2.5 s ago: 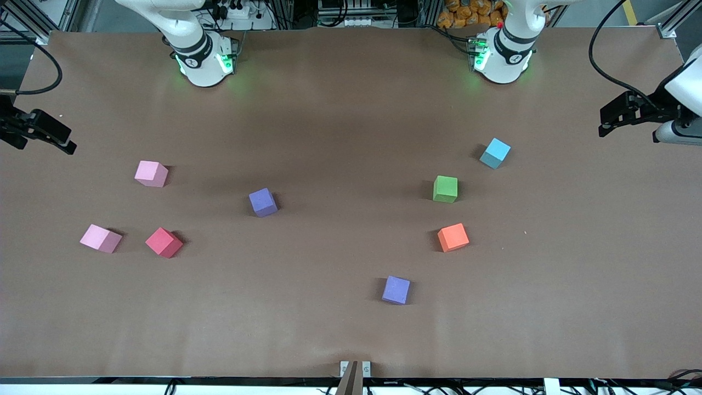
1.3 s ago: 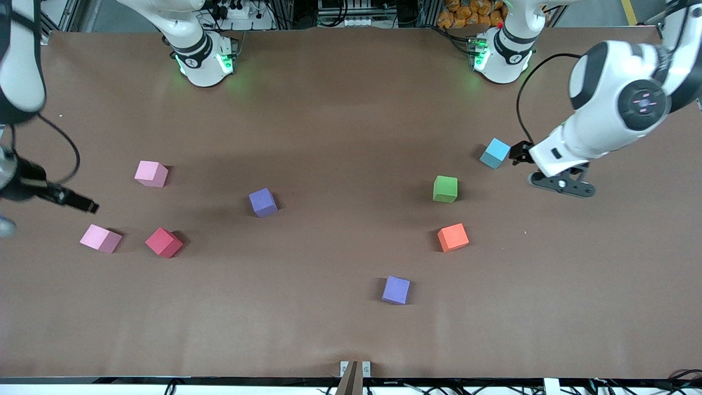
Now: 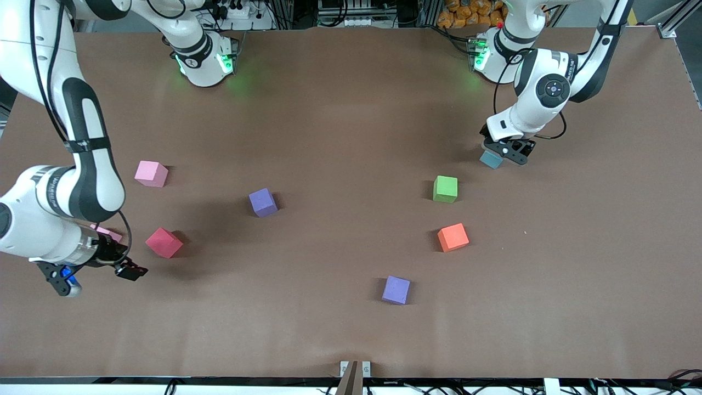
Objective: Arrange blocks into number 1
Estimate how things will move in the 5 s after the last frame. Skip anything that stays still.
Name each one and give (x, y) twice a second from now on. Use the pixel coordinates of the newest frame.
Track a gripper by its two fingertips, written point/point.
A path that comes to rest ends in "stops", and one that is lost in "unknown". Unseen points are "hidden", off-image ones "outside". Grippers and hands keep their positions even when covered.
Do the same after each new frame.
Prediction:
light blue block: (495, 154) (493, 154) (491, 154) (478, 152) (439, 137) hidden hidden hidden hidden hidden (361, 129)
red block: (165, 242) (165, 242) (165, 242) (165, 243) (163, 246) (156, 251) (154, 247) (169, 233) (183, 214) (211, 203) (270, 186)
robot's left gripper: (487, 142)/(512, 154) (485, 145)/(510, 157) (484, 148)/(502, 158) (472, 149)/(489, 154) (418, 130)/(435, 133) (378, 121)/(394, 122) (360, 123)/(376, 123) (353, 128)/(368, 127) (347, 131)/(372, 130) (355, 140)/(384, 137) (410, 172)/(441, 168)
robot's right gripper: (125, 250)/(144, 271) (139, 243)/(157, 263) (144, 237)/(162, 256) (149, 234)/(168, 252) (158, 238)/(171, 249) (149, 245)/(162, 254) (144, 246)/(159, 253) (158, 229)/(174, 236) (174, 211)/(190, 217) (200, 201)/(217, 206) (261, 182)/(279, 185)

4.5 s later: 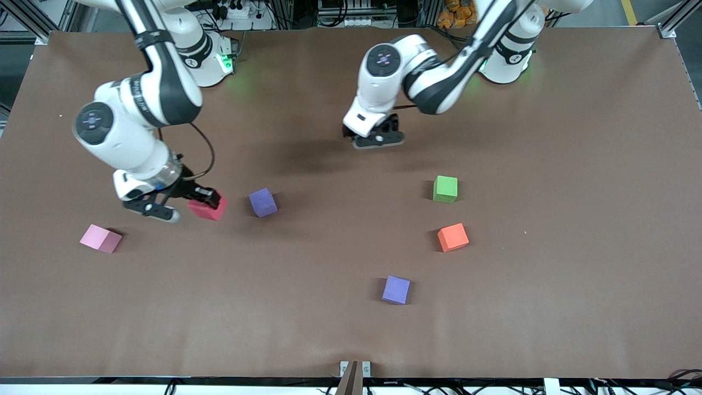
red block: (207, 204) (266, 187) (329, 172) (342, 161) (356, 150) (361, 145) stops
green block: (445, 189) (445, 189) (445, 189) (445, 189) (445, 189) (444, 189) (442, 190) (437, 189) (414, 183) (380, 177) (369, 173)
robot's left gripper: (352, 139)/(381, 135) (406, 170)/(437, 167) (445, 183)/(475, 185) (437, 186)/(465, 188) (434, 185)/(460, 187) (437, 186)/(453, 187) (433, 186)/(448, 186) (437, 186)/(454, 187) (401, 172)/(418, 172) (369, 171)/(385, 170) (359, 168)/(375, 167)
robot's right gripper: (197, 202)/(215, 206) (257, 183)/(275, 186) (321, 167)/(338, 169) (346, 153)/(363, 155) (354, 144)/(370, 145) (352, 144)/(368, 145) (349, 142)/(370, 144) (336, 145)/(364, 148) (277, 166)/(302, 181) (252, 192)/(263, 217) (246, 197)/(257, 222)

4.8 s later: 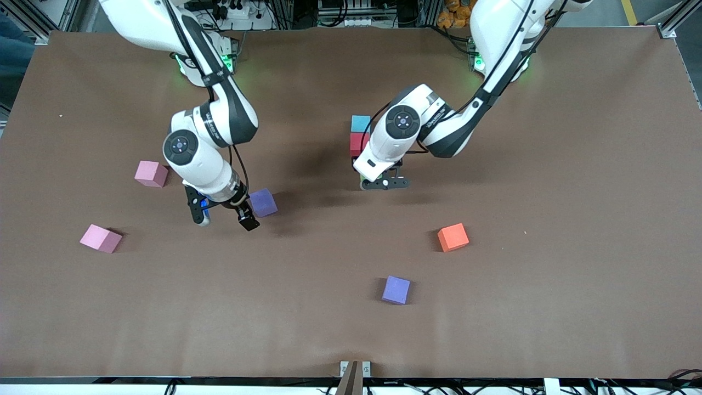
green block: (371, 176) (367, 169) (364, 163) (363, 162) (362, 162) (362, 161) (362, 161) (362, 161) (362, 161) hidden hidden
purple block: (263, 202) (263, 202) (263, 202) (263, 202) (258, 202) (254, 201) (262, 199) (303, 195) (344, 189) (362, 180) (365, 176)
robot's left gripper: (362, 171)/(378, 170) (355, 163)/(371, 162) (353, 159)/(368, 159) (354, 159)/(369, 158) (353, 159)/(368, 158) (349, 160)/(372, 159) (380, 172)/(411, 170) (451, 198)/(484, 198) (478, 213)/(509, 208) (465, 221)/(493, 215) (453, 226)/(480, 220)
robot's right gripper: (247, 199)/(256, 224) (248, 193)/(259, 218) (252, 190)/(265, 214) (255, 188)/(268, 211) (257, 194)/(266, 208) (247, 196)/(259, 206) (247, 196)/(262, 202) (296, 193)/(314, 192) (339, 188)/(356, 185) (353, 179)/(370, 176) (357, 175)/(373, 172)

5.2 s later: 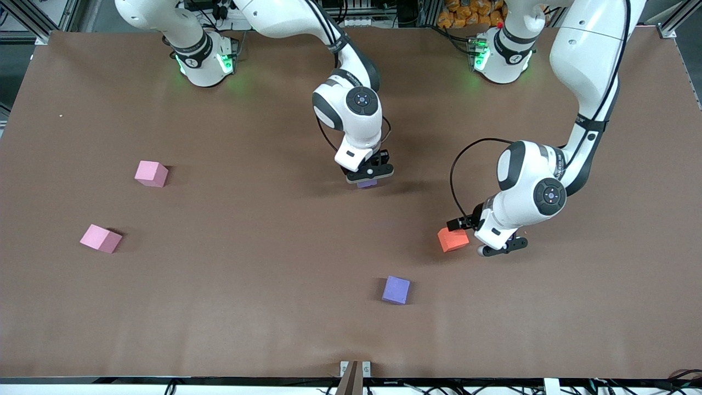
orange block: (453, 237) (453, 237) (453, 237) (453, 237) (453, 237) (450, 236) (427, 227) (405, 218) (386, 210) (379, 208) (373, 205)
robot's left gripper: (451, 228)/(478, 222) (449, 231)/(475, 225) (449, 231)/(475, 225) (447, 235)/(473, 229) (444, 239)/(469, 232) (442, 240)/(463, 234) (434, 238)/(451, 234) (392, 219)/(410, 217) (375, 206)/(393, 206) (368, 202)/(386, 202) (362, 202)/(380, 201)
robot's right gripper: (356, 176)/(373, 172) (348, 176)/(376, 171) (295, 182)/(327, 184) (197, 199)/(224, 212) (125, 210)/(150, 224) (82, 211)/(110, 217) (77, 215)/(102, 226) (78, 221)/(100, 233) (74, 229)/(98, 242) (79, 233)/(102, 246) (89, 234)/(111, 246)

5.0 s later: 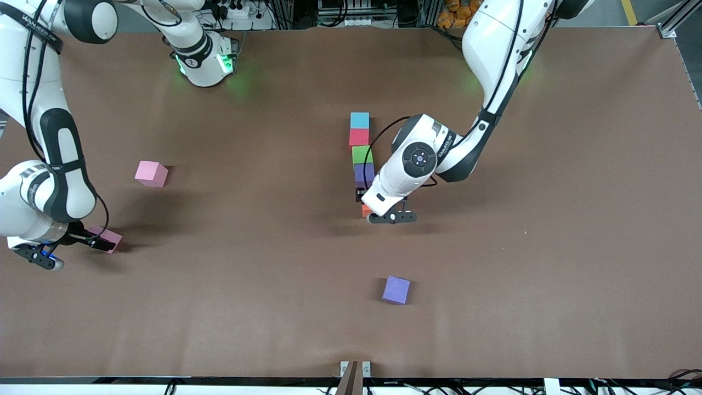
orange block: (373, 205) (369, 202) (366, 198) (364, 196) (364, 195) hidden hidden (363, 193) stops
pink block: (102, 239) (102, 243) (102, 247) (116, 246) (134, 241) (162, 234) (220, 232) (271, 229) (287, 222) stops
robot's left gripper: (363, 202)/(381, 201) (358, 199)/(376, 199) (355, 196)/(372, 195) (353, 194)/(371, 192) (353, 193)/(371, 192) (349, 196)/(376, 194) (370, 219)/(401, 214) (453, 217)/(487, 208) (543, 181)/(580, 170) (594, 146)/(633, 136) (606, 117)/(650, 109)
robot's right gripper: (89, 234)/(111, 246) (93, 239)/(108, 246) (87, 250)/(105, 255) (108, 249)/(127, 252) (123, 242)/(142, 245) (150, 237)/(169, 238) (195, 240)/(215, 239) (268, 228)/(288, 229) (275, 222)/(297, 224) (249, 227)/(280, 232) (157, 206)/(192, 214)

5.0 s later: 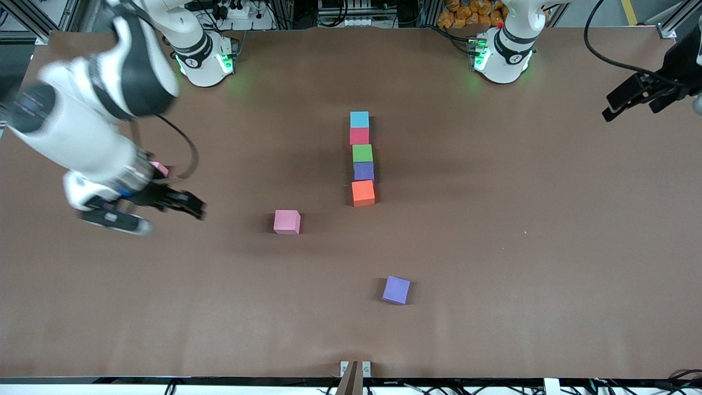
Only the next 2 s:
robot's left gripper: (605, 119)/(648, 110) (596, 114)/(643, 108) (595, 116)/(641, 111) (587, 130)/(633, 126) (588, 131)/(634, 127)
robot's right gripper: (168, 209)/(202, 216) (72, 179)/(112, 186) (20, 165)/(62, 174) (17, 150)/(60, 159) (18, 148)/(61, 157)

